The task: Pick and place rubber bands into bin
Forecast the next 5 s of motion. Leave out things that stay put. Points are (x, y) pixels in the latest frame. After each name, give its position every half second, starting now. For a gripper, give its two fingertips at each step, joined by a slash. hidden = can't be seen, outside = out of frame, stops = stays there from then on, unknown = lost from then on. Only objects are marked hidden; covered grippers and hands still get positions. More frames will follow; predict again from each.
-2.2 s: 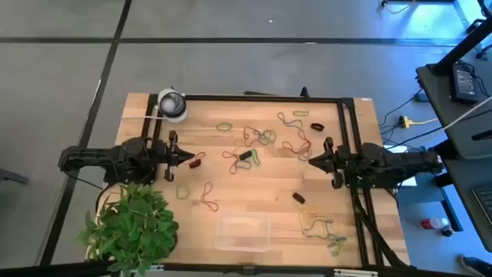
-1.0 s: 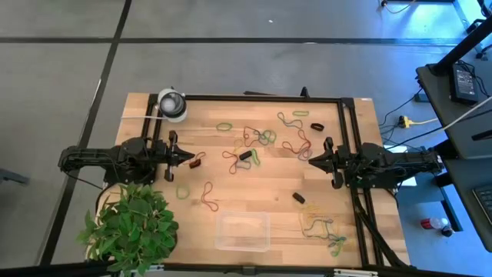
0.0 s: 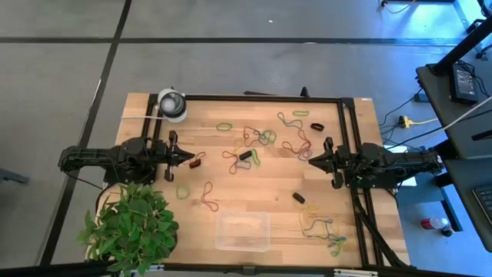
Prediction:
robot's right gripper: (309, 163)/(309, 161) (310, 161)/(310, 159) (303, 150)/(303, 150) (299, 162)/(299, 162) (300, 184)/(304, 180) (297, 196)/(303, 191) (291, 202)/(296, 196) (289, 208)/(293, 202) (293, 204)/(293, 203) (297, 199)/(297, 198) (291, 203)/(291, 202)

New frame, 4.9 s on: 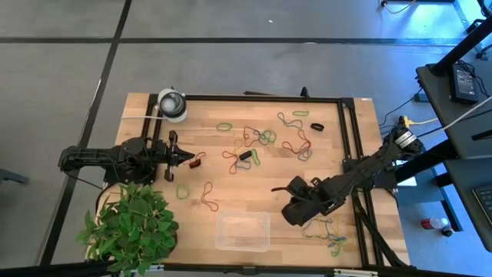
robot's right gripper: (292, 202)/(293, 202) (284, 204)/(284, 204) (281, 203)/(281, 203) (278, 200)/(278, 200) (277, 197)/(277, 196) (255, 206)/(255, 206) (244, 217)/(244, 217) (243, 230)/(243, 230) (243, 232)/(245, 230) (240, 231)/(244, 225) (242, 228)/(245, 221)

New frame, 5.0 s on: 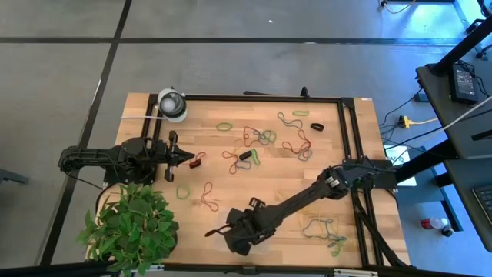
robot's left gripper: (195, 156)/(195, 156) (195, 156)/(195, 156) (195, 156)/(195, 156) (195, 155)/(195, 156) (195, 150)/(195, 150) (204, 151)/(204, 151) (215, 146)/(216, 147) (208, 150)/(213, 156) (202, 154)/(206, 159) (195, 149)/(195, 149) (205, 153)/(205, 153)
robot's right gripper: (242, 228)/(245, 221) (264, 214)/(264, 214) (282, 207)/(282, 206) (287, 197)/(287, 197) (288, 189)/(288, 189) (297, 173)/(297, 173) (305, 173)/(305, 173) (307, 176)/(307, 176) (304, 169)/(304, 169) stops

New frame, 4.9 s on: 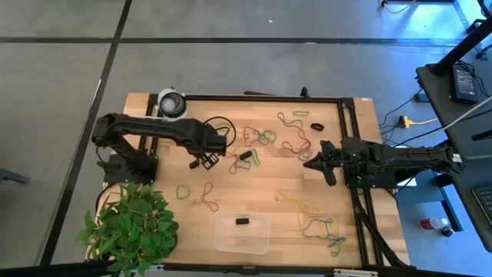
robot's left gripper: (200, 149)/(200, 149) (229, 177)/(229, 177) (242, 218)/(242, 218) (244, 228)/(244, 228) (243, 229)/(248, 232) (243, 199)/(248, 204) (251, 183)/(251, 183) (243, 179)/(243, 179) (214, 169)/(214, 169) (204, 165)/(204, 165) (204, 165)/(204, 165)
robot's right gripper: (304, 165)/(304, 165) (305, 167)/(305, 167) (307, 171)/(307, 171) (307, 171)/(307, 171) (307, 171)/(307, 171) (306, 170)/(305, 170) (305, 158)/(305, 158) (299, 167)/(299, 167) (294, 187)/(294, 186) (292, 200)/(294, 193) (293, 204)/(295, 199)

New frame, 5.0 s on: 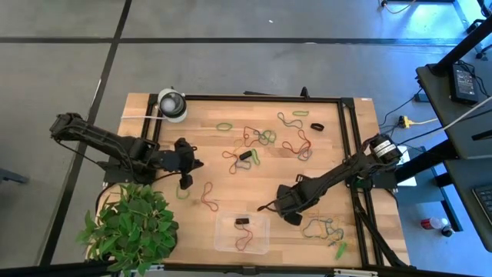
robot's left gripper: (204, 165)/(204, 165) (203, 165)/(203, 165) (195, 162)/(195, 162) (194, 162)/(194, 162) (193, 163)/(193, 163) (195, 164)/(195, 164) (206, 171)/(206, 171) (227, 163)/(227, 163) (248, 142)/(251, 147) (250, 147)/(252, 152) (249, 150)/(250, 156)
robot's right gripper: (293, 204)/(295, 199) (304, 196)/(304, 196) (279, 197)/(279, 197) (244, 224)/(244, 224) (244, 228)/(245, 226) (248, 224)/(251, 217) (263, 208)/(263, 208) (290, 193)/(290, 192) (301, 186)/(301, 186) (302, 186)/(302, 185) (301, 182)/(301, 181)

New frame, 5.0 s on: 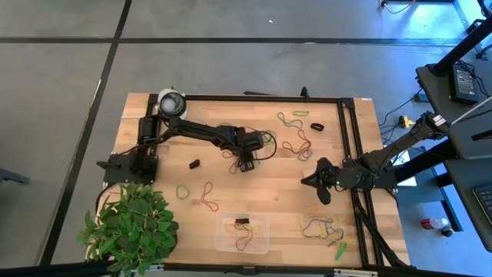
robot's left gripper: (249, 150)/(250, 156) (244, 154)/(245, 156) (247, 154)/(247, 154) (248, 157)/(249, 158) (243, 152)/(247, 159) (244, 152)/(244, 152) (246, 155)/(246, 155) (251, 205)/(251, 205) (244, 234)/(244, 234) (244, 228)/(246, 234) (251, 190)/(251, 190)

